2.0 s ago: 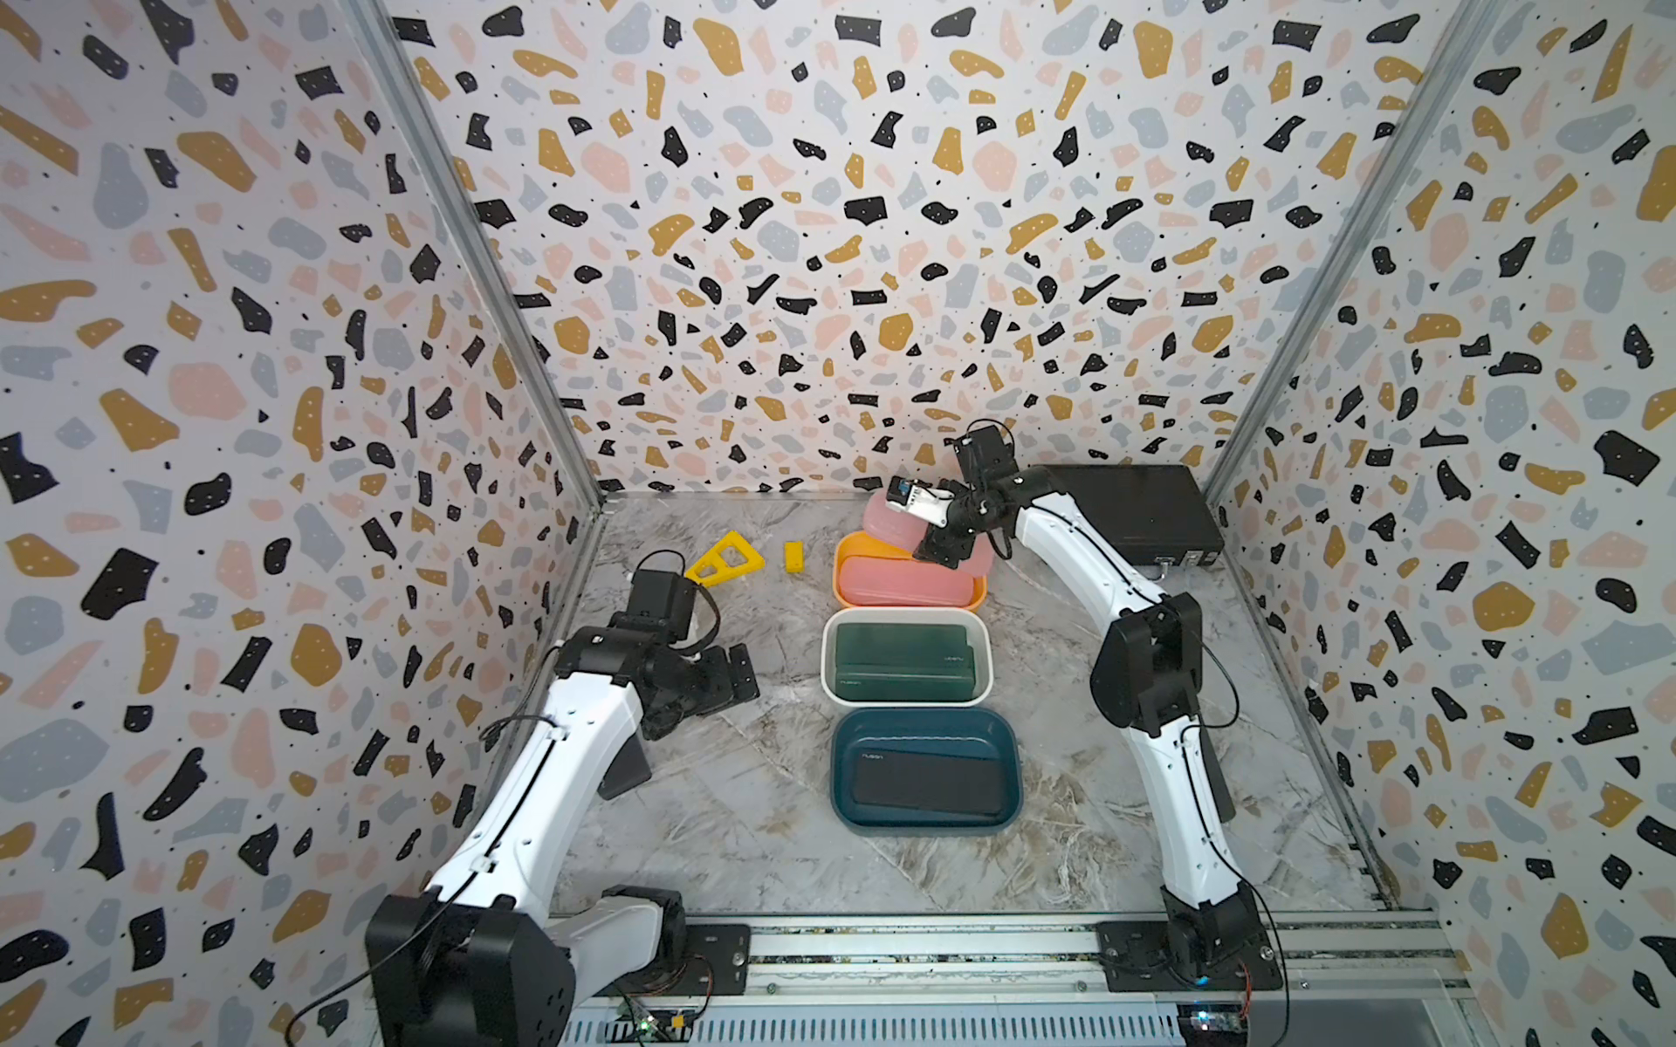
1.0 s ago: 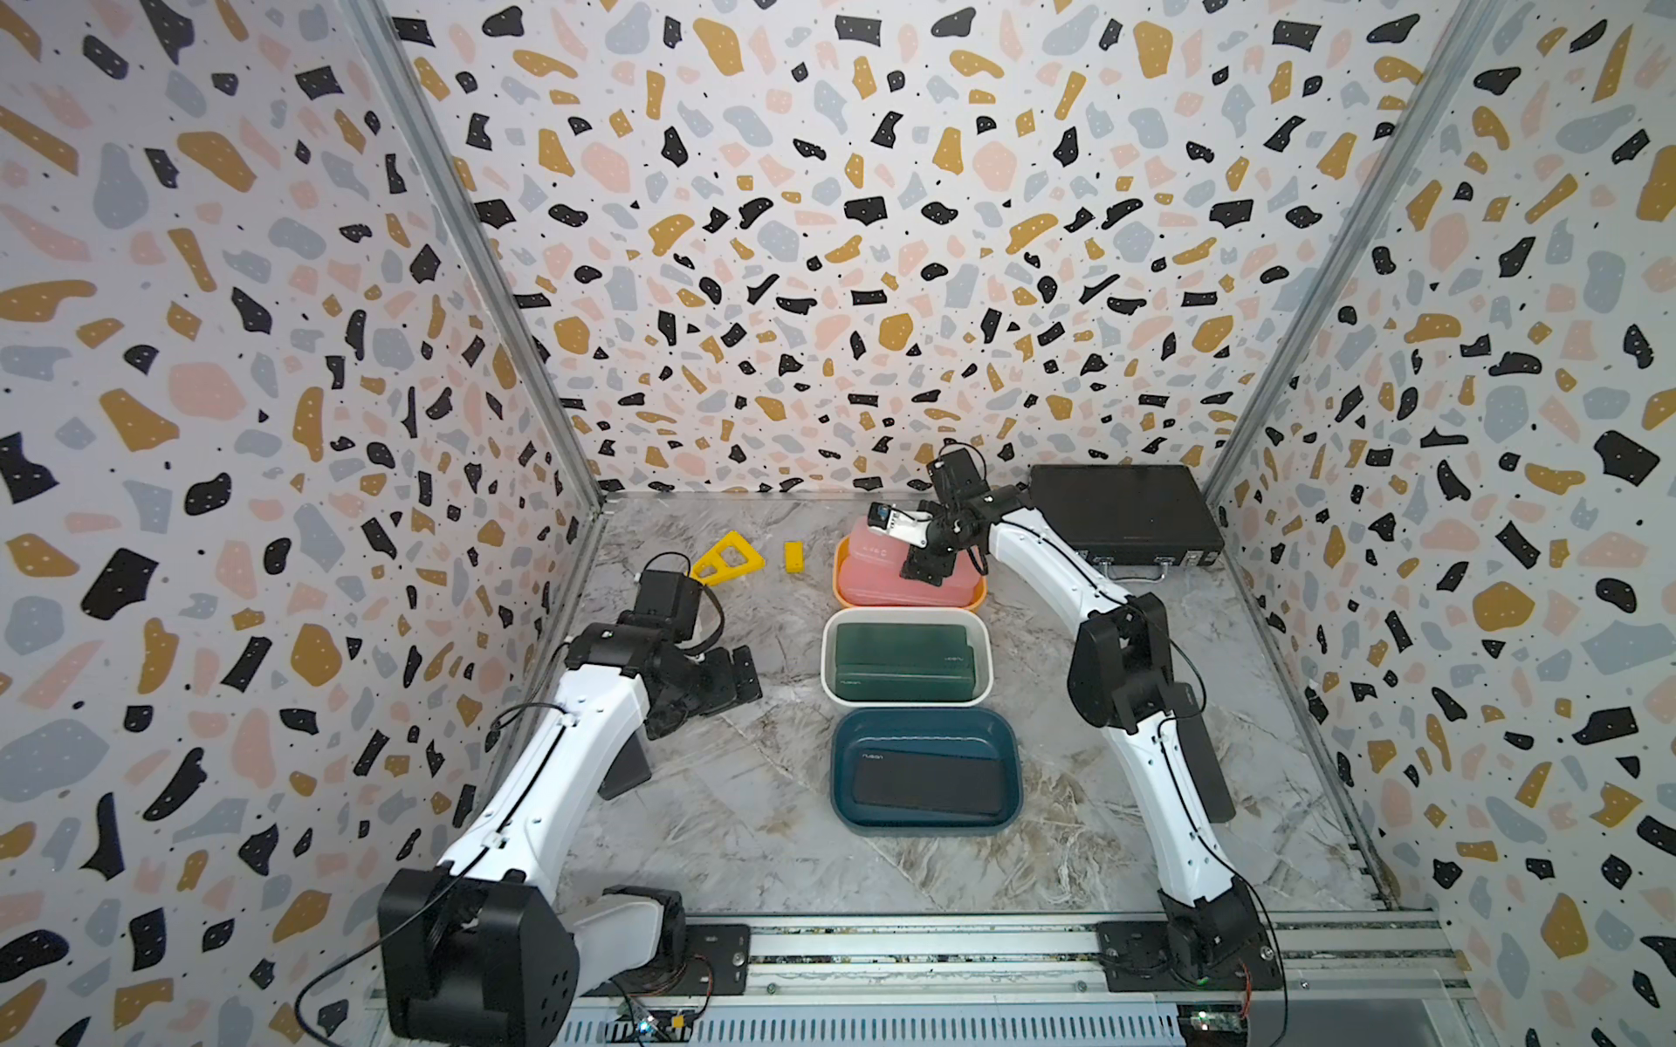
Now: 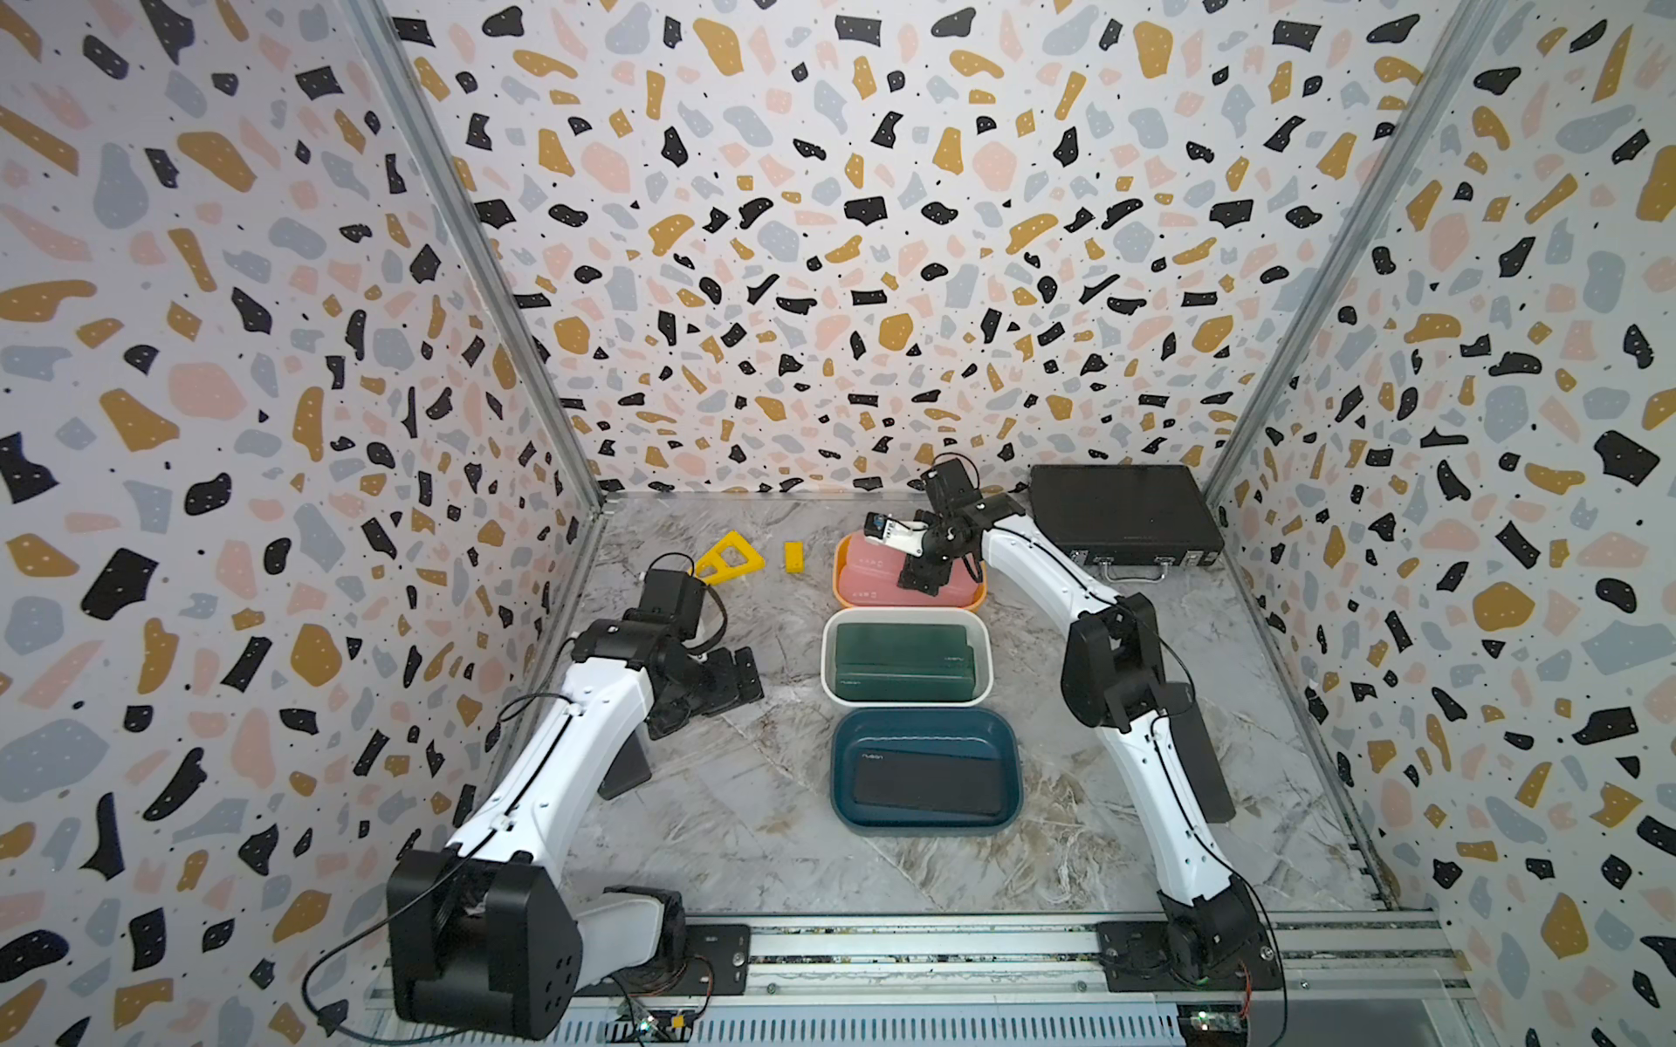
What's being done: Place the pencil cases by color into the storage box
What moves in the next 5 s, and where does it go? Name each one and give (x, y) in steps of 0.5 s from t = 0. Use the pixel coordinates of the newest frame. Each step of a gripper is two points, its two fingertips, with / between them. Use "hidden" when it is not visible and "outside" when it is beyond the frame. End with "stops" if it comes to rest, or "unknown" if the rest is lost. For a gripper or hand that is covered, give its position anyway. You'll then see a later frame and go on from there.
left gripper: (762, 694)/(749, 652) (762, 691)/(751, 649) (762, 688)/(752, 644) (741, 675)/(728, 633) (689, 658)/(670, 621) (647, 671)/(629, 637) (642, 677)/(623, 645) (644, 682)/(625, 649) (644, 686)/(626, 654) (636, 688)/(618, 654) (636, 671)/(618, 637)
right gripper: (906, 586)/(917, 555) (906, 586)/(917, 555) (906, 586)/(917, 553) (912, 579)/(924, 545) (928, 571)/(944, 537) (950, 622)/(961, 588) (960, 642)/(973, 608) (961, 646)/(974, 612) (961, 649)/(974, 615) (969, 652)/(977, 615) (979, 656)/(981, 617)

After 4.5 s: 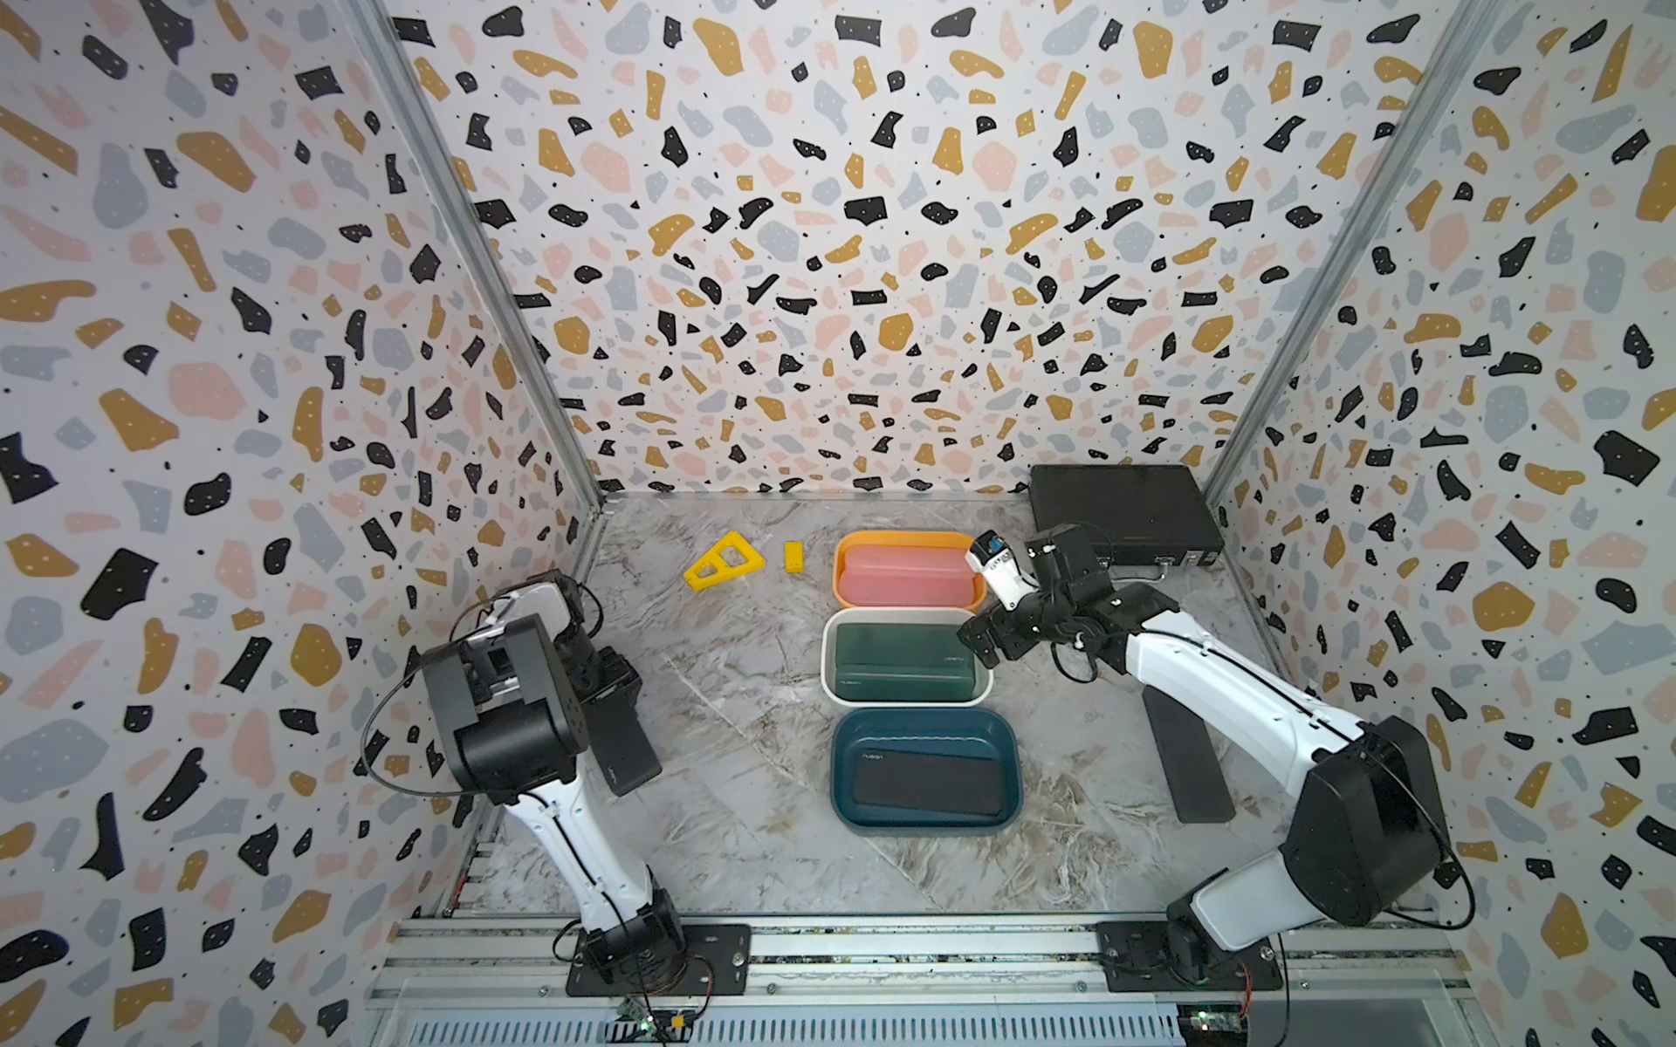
black pencil case: (618, 736) (624, 716) (643, 676) (691, 629) (754, 630) (826, 679) (867, 718) (904, 754) (913, 761) stops
left gripper: (636, 688)/(618, 654) (636, 671)/(618, 637) (656, 639)/(641, 599) (718, 617)/(713, 579) (773, 645)/(789, 601) (835, 710)/(856, 671) (878, 756)/(894, 713) (919, 798)/(928, 751) (933, 801)/(940, 755) (942, 798)/(948, 753) (951, 796)/(956, 751)
right gripper: (969, 652)/(977, 615) (979, 656)/(981, 617) (991, 662)/(986, 619) (1015, 658)/(1005, 612) (1044, 662)/(1038, 612) (1068, 667)/(1063, 617) (1078, 673)/(1074, 622) (1086, 680)/(1083, 628) (1088, 685)/(1087, 633) stops

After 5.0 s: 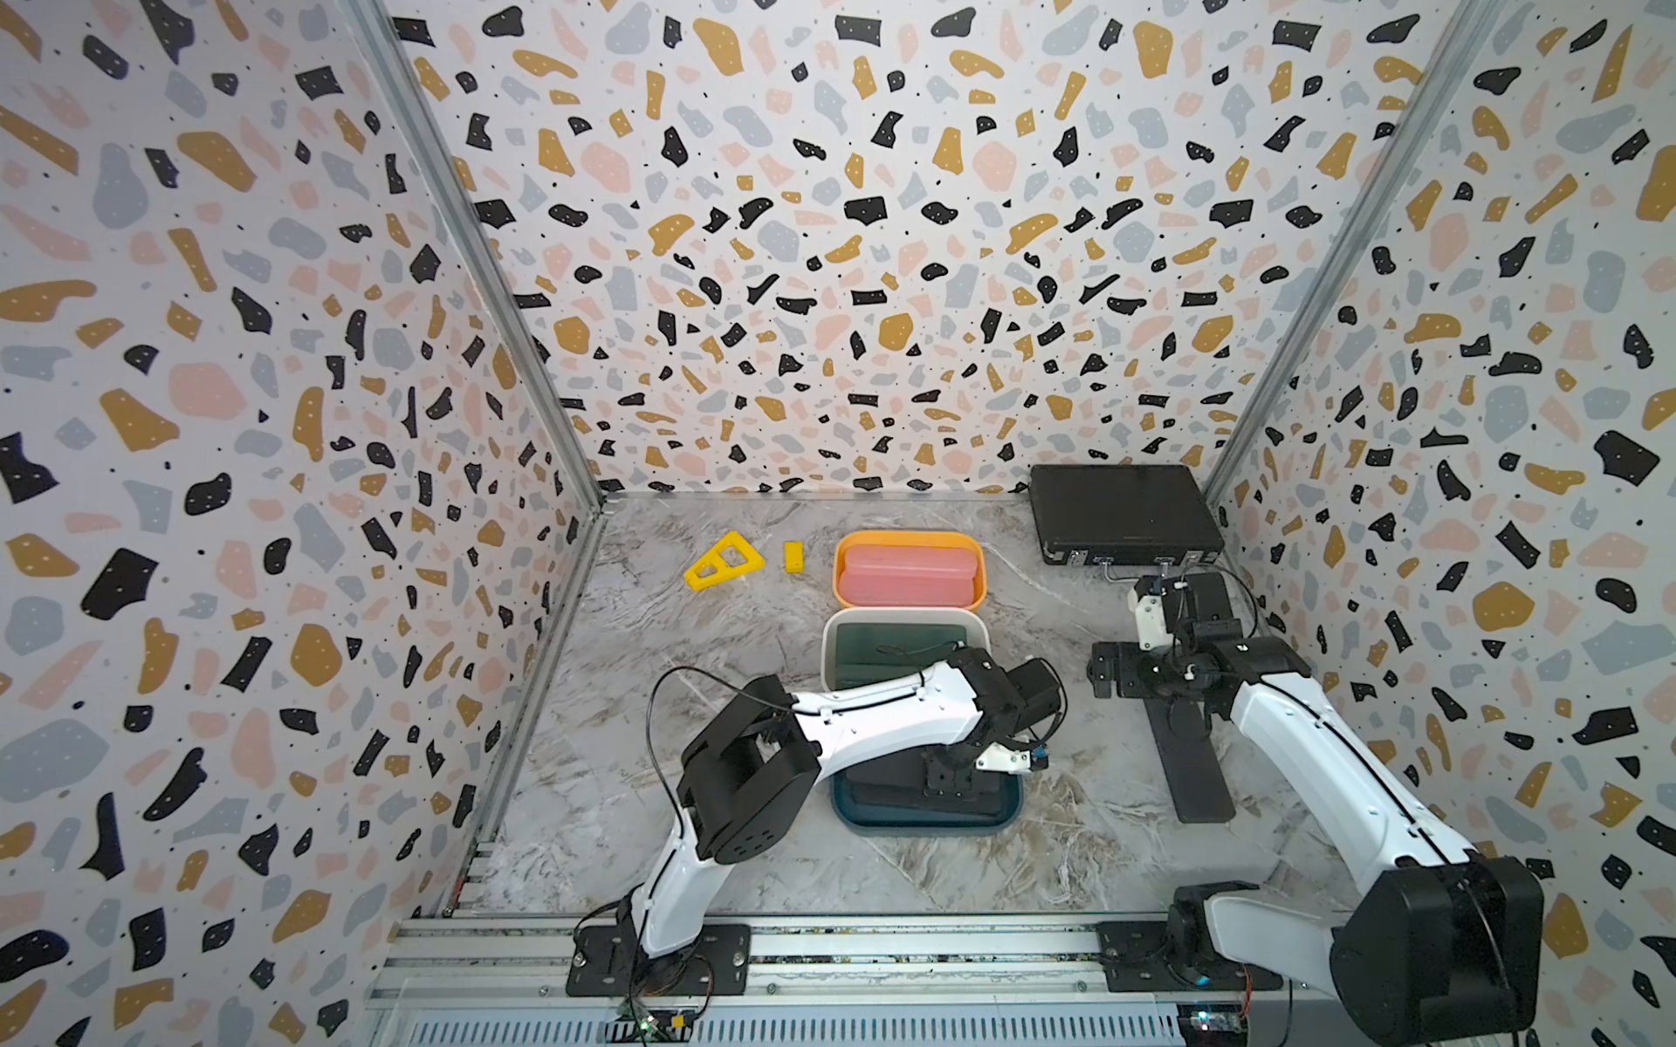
left gripper: (951, 796)/(956, 751) (951, 798)/(956, 753) (953, 798)/(956, 754) (950, 796)/(952, 749) (946, 782)/(940, 736) (940, 771)/(927, 727) (923, 784)/(905, 740) stops
right gripper: (1092, 694)/(1092, 644) (1096, 698)/(1096, 648) (1101, 705)/(1101, 653) (1106, 710)/(1106, 658) (1116, 718)/(1116, 666) (1124, 725)/(1124, 673) (1131, 723)/(1128, 675) (1136, 722)/(1134, 675) (1139, 720)/(1139, 673) (1151, 717)/(1151, 670) (1150, 729)/(1147, 682)

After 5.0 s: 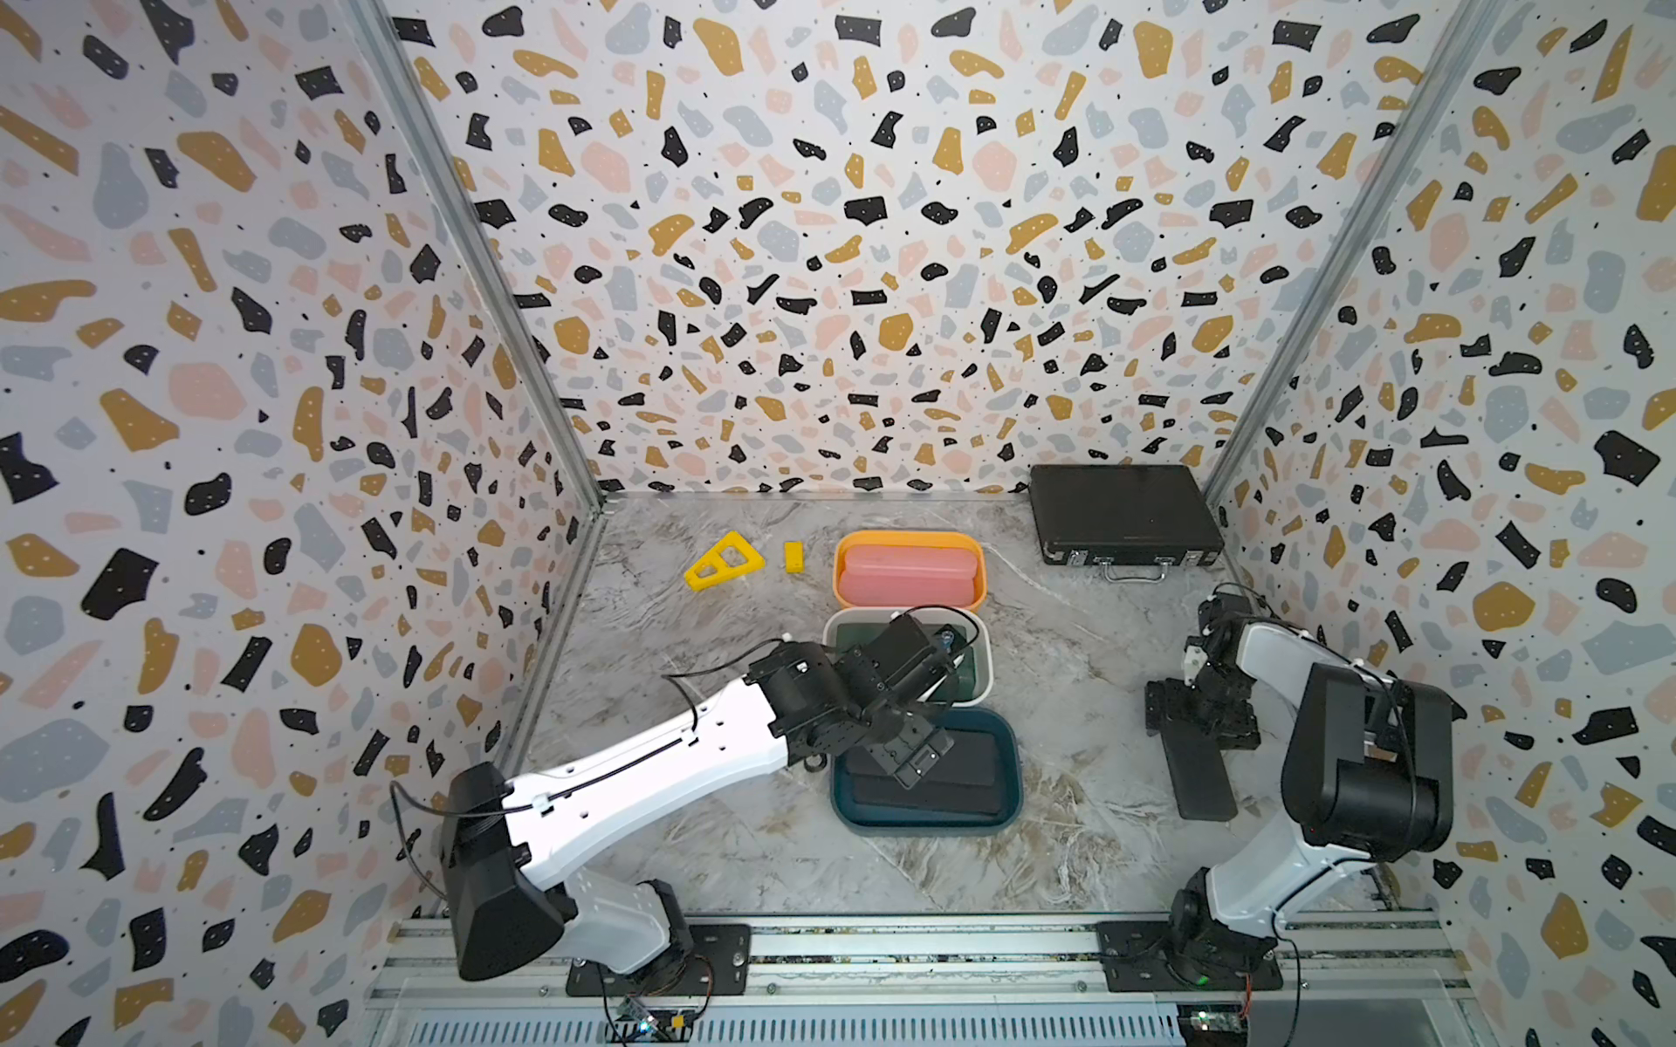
black pencil case: (1189, 751) (1184, 749) (1178, 747) (1171, 737) (1156, 717) (1121, 704) (1072, 706) (1012, 715) (940, 749) (930, 777) (930, 793)
left gripper: (927, 780)/(904, 738) (927, 780)/(904, 738) (925, 778)/(904, 736) (916, 772)/(905, 727) (898, 757)/(905, 709) (873, 735)/(882, 684) (852, 717)/(852, 665) (828, 698)/(819, 644) (791, 681)/(775, 628) stops
right gripper: (1150, 730)/(1147, 683) (1150, 733)/(1150, 683) (1146, 729)/(1146, 681) (1140, 718)/(1140, 669) (1124, 699)/(1127, 650) (1083, 693)/(1089, 644) (1026, 705)/(1037, 659) (972, 725)/(989, 682) (922, 777)/(938, 733) (904, 809)/(917, 762) (901, 822)/(914, 775)

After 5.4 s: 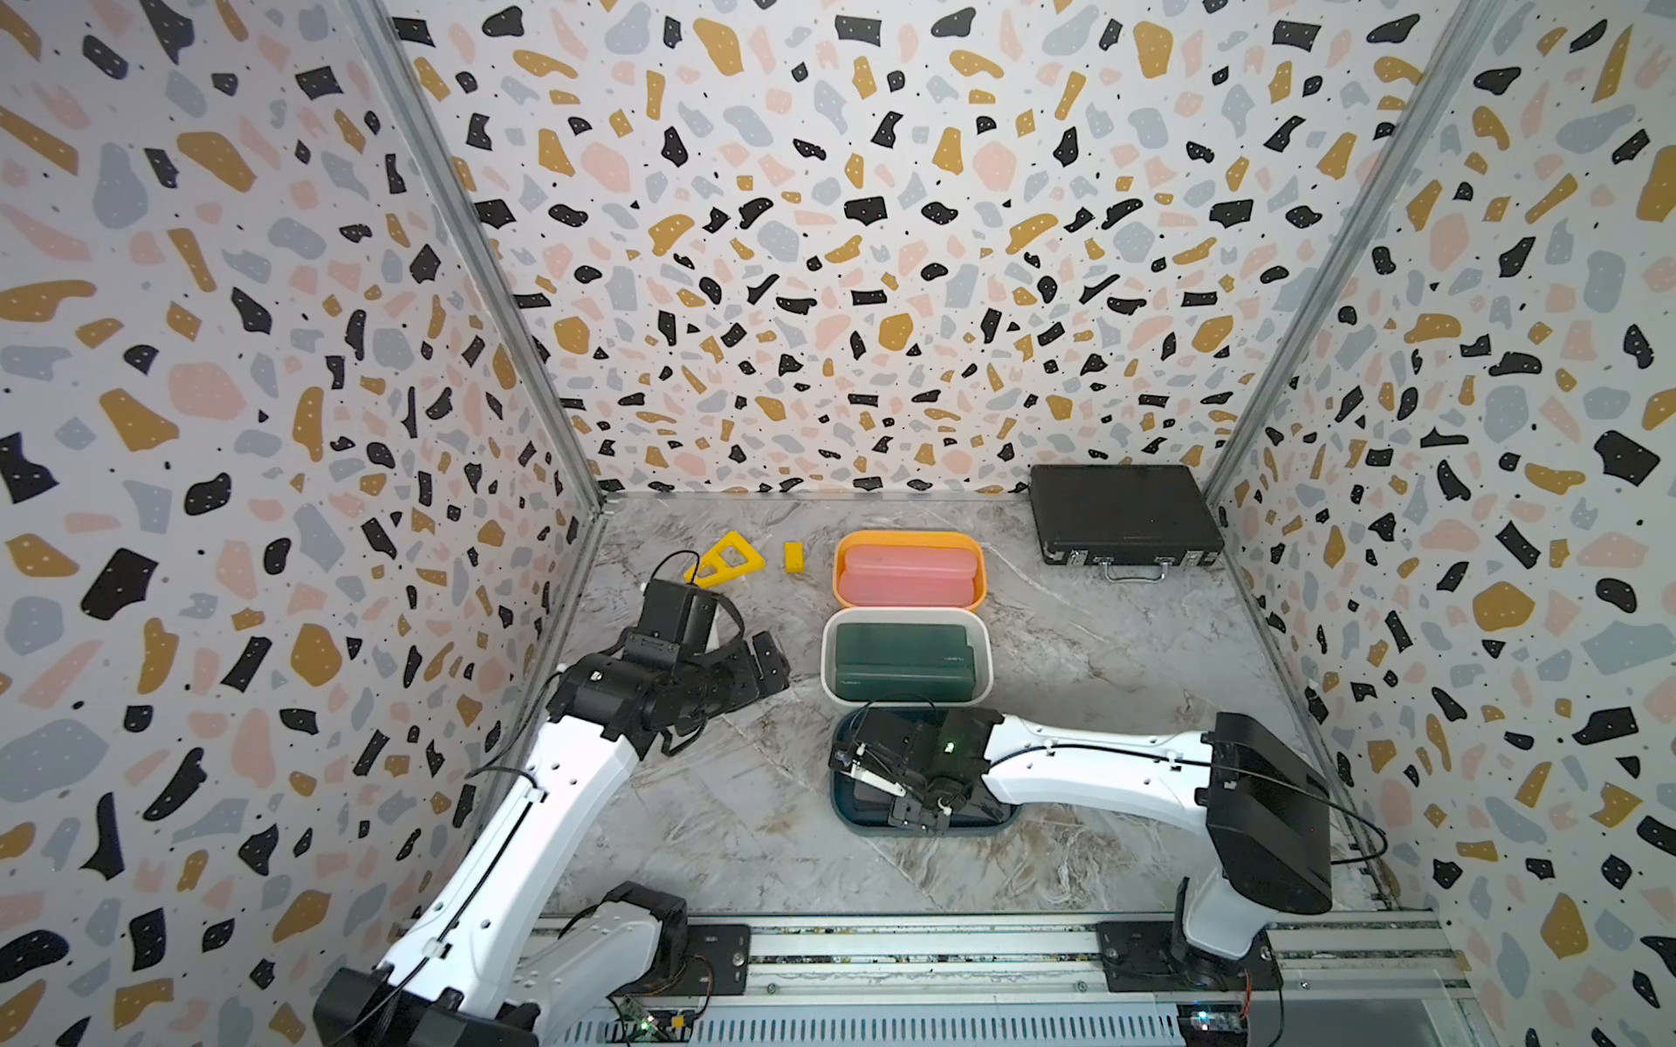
left gripper: (788, 683)/(770, 631) (788, 683)/(770, 633) (791, 686)/(770, 636) (791, 689)/(772, 637) (791, 691)/(772, 639) (790, 692)/(771, 640) (789, 693)/(770, 641) (782, 698)/(770, 645) (766, 707)/(762, 653) (756, 709)/(759, 646) (735, 707)/(736, 638)
right gripper: (901, 825)/(914, 780) (901, 827)/(914, 780) (899, 833)/(914, 784) (902, 839)/(917, 789) (907, 844)/(920, 794) (910, 848)/(924, 798) (913, 852)/(928, 802) (930, 851)/(947, 804) (960, 853)/(983, 808) (983, 866)/(1007, 817) (1031, 856)/(1026, 803)

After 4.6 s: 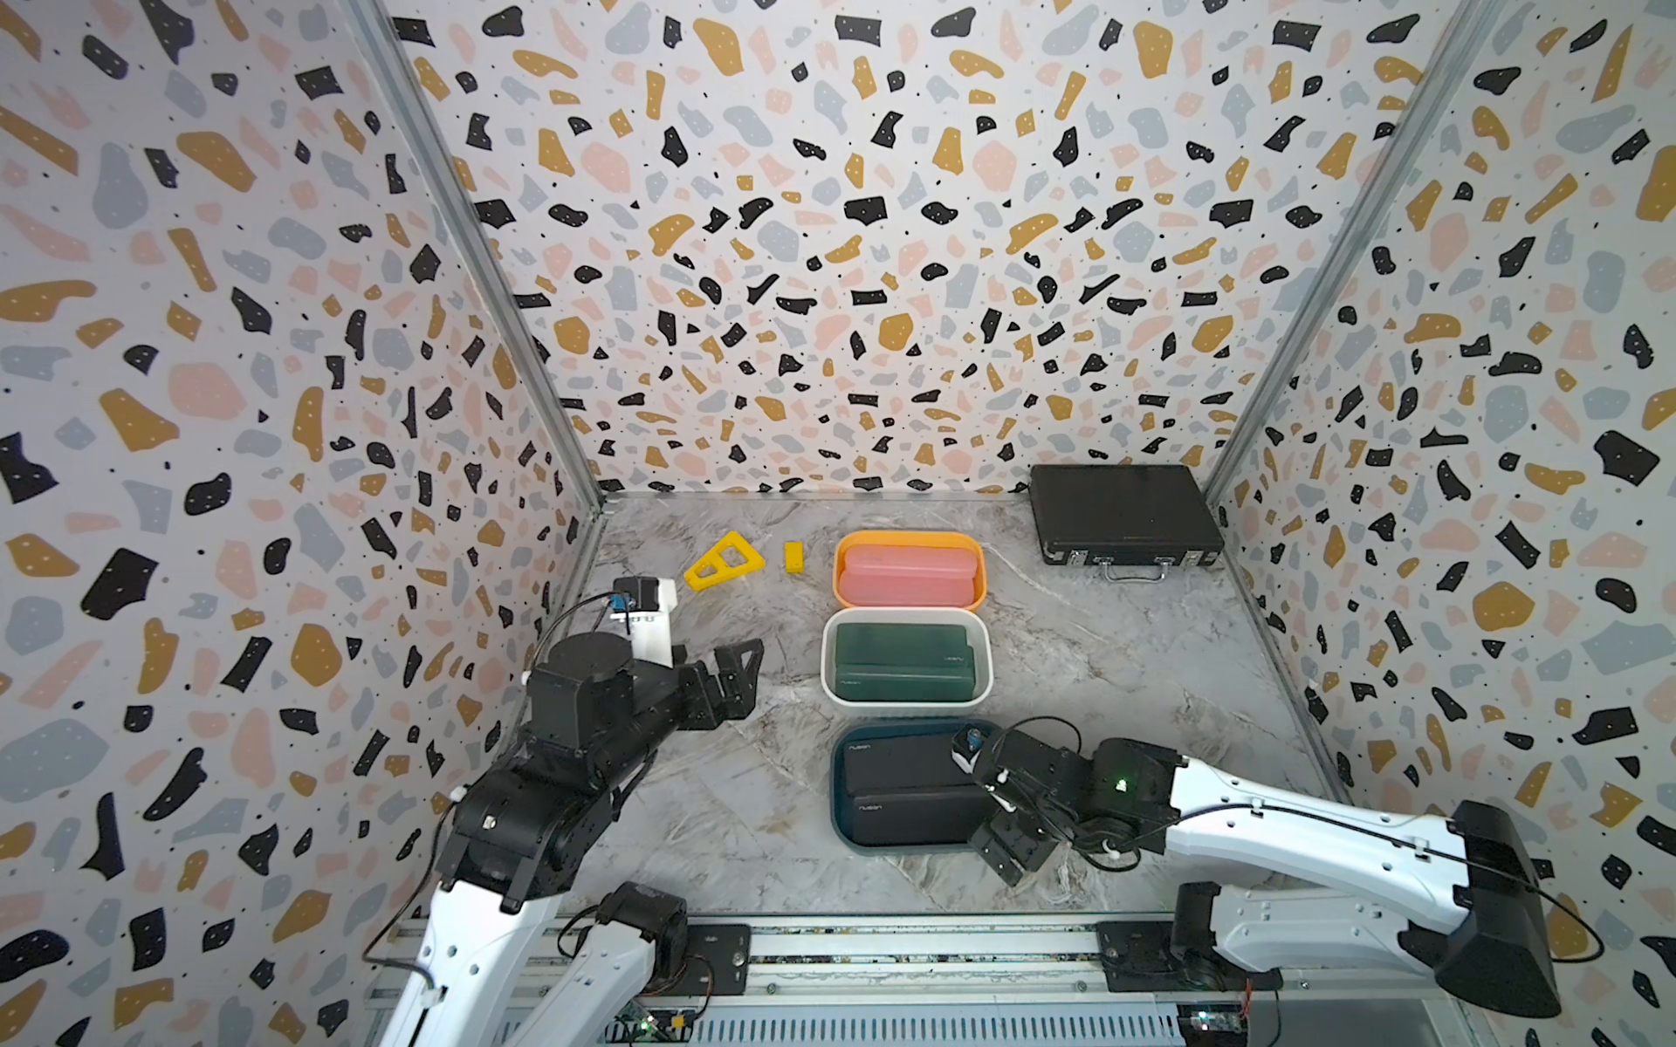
left gripper: (754, 709)/(759, 644) (731, 707)/(731, 636) (712, 717)/(704, 670) (725, 710)/(719, 668) (732, 700)/(727, 658) stops
right gripper: (987, 869)/(1011, 819) (1042, 853)/(1029, 798) (1087, 762)/(1082, 704) (1120, 736)/(1126, 691) (1115, 701)/(1122, 658) (1102, 687)/(1108, 640) (1102, 688)/(1108, 643) (1114, 673)/(1119, 625) (1156, 618)/(1161, 555) (1137, 646)/(1142, 592) (1117, 674)/(1122, 629)

